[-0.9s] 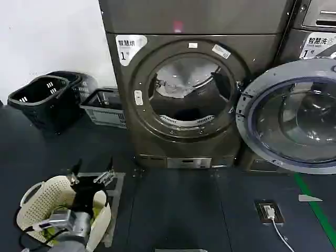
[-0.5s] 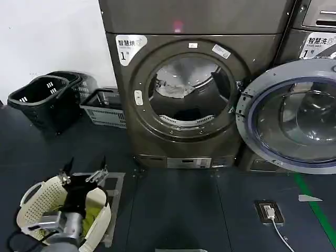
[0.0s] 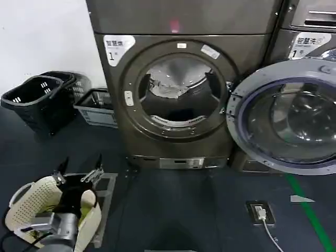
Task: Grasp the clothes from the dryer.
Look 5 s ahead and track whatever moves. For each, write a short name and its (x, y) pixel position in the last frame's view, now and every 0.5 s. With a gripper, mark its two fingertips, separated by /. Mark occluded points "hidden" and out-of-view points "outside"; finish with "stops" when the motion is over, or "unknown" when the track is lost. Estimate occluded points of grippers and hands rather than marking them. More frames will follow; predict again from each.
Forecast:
dark blue garment: (181, 117) (173, 117) (164, 116) (158, 116) (155, 117) (152, 118) (153, 125) (152, 132) (151, 141) (151, 144) (151, 145)
black two-finger gripper: (68, 156)/(101, 154) (69, 156)/(102, 154) (70, 156)/(102, 153) (72, 156)/(104, 153) (75, 155)/(107, 153) (78, 154)/(109, 153) (80, 153)/(111, 152) (80, 154)/(111, 153) (81, 153)/(111, 153) (87, 147)/(116, 148) (103, 127)/(128, 127)

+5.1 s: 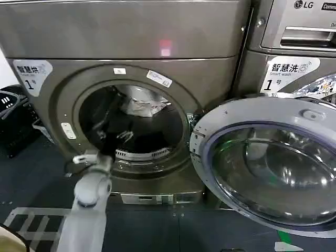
dark blue garment: (151, 145) (151, 145) (151, 145) (151, 145) (151, 145) (151, 145) (153, 144) (156, 142) (159, 140) (152, 132) (146, 124)
black two-finger gripper: (107, 122)/(131, 122) (125, 101)/(142, 102) (137, 101)/(154, 106) (150, 115)/(159, 133) (149, 131)/(153, 148) (151, 136)/(156, 148) (152, 138)/(157, 146) (154, 137)/(158, 142) (156, 136)/(160, 139) (148, 124)/(151, 126) (139, 112)/(143, 113)

